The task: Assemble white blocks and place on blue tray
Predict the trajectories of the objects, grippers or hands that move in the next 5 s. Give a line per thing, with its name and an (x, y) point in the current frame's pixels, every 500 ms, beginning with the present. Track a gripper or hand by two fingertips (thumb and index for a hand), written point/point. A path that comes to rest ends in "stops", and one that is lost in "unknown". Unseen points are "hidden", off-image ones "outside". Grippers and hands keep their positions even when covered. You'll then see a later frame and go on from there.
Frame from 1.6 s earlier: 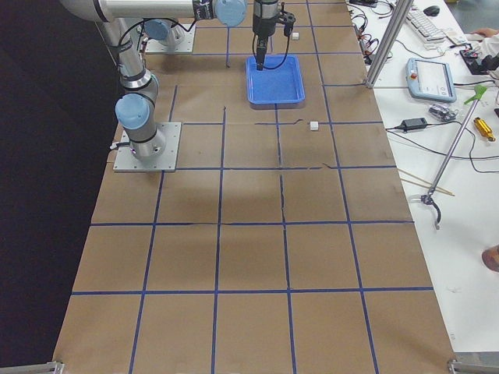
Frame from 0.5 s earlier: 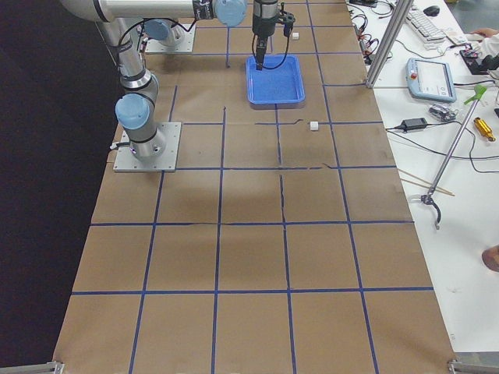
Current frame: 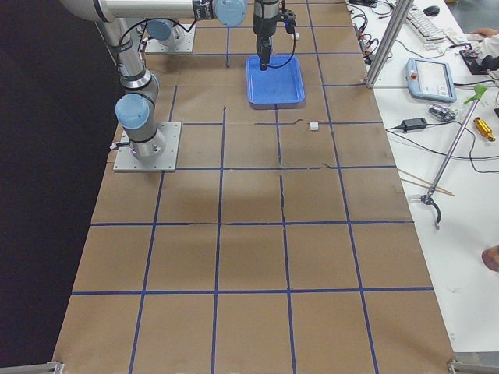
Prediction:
white block: (296, 36) (296, 36) (296, 36) hidden hidden hidden hidden (295, 36) (290, 46) (284, 55) (279, 62)
robot's left gripper: outside outside/(270, 1) (281, 4)/(282, 14) (294, 15)/(295, 24) (298, 23)/(299, 33) (297, 30)/(298, 39) (297, 34)/(298, 40) (297, 35)/(297, 39) (295, 43)/(294, 46) (284, 58)/(280, 61) (279, 73)/(273, 74)
robot's right gripper: (261, 55)/(263, 70) (258, 56)/(270, 69) (266, 62)/(285, 71) (283, 69)/(305, 73) (300, 77)/(323, 79) (310, 94)/(332, 93) (310, 109)/(330, 108) (309, 118)/(328, 116) (309, 124)/(328, 124) (306, 127)/(325, 127) (306, 127)/(323, 126)

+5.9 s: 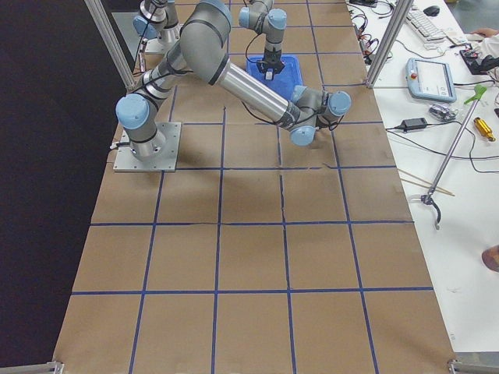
white block: hidden hidden hidden (312, 101) (303, 94) (295, 87) (288, 84) (280, 81) (275, 80) stops
robot's left gripper: (272, 79)/(266, 78) (275, 79)/(264, 79) (278, 76)/(262, 75) (272, 53)/(255, 53) (262, 19)/(243, 20) outside outside outside stops
robot's right gripper: (312, 127)/(319, 127) (318, 122)/(325, 122) (316, 107)/(324, 108) (306, 103)/(314, 104) (295, 100)/(303, 101) (290, 91)/(297, 91) (282, 79)/(289, 80) (273, 78)/(280, 78) (271, 82)/(278, 82) stops

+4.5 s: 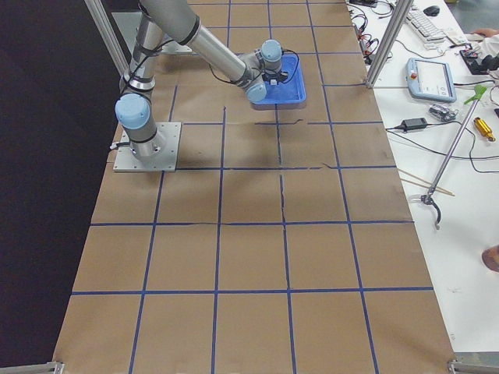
human hand: (479, 35)/(470, 33) (476, 31)/(465, 30) (470, 29)/(461, 25) (464, 27)/(457, 20) (460, 27)/(454, 18) (469, 40)/(462, 34) (470, 40)/(464, 35) (472, 40)/(466, 36) (472, 41)/(466, 37) (472, 41)/(466, 37) outside

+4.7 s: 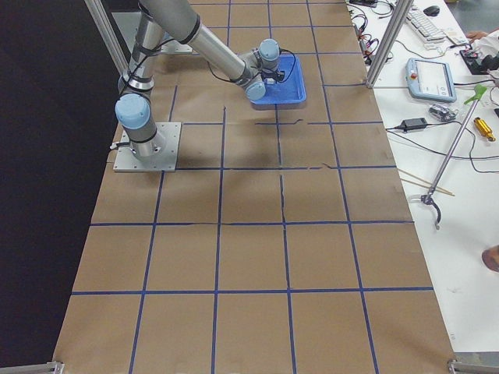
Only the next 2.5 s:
human hand: (472, 41)/(466, 37) outside outside outside outside (432, 11)/(422, 4)
robot's right gripper: (263, 81)/(276, 82) (262, 79)/(279, 81) (263, 72)/(281, 76) (270, 64)/(287, 73) (271, 57)/(280, 71) (268, 50)/(270, 65)

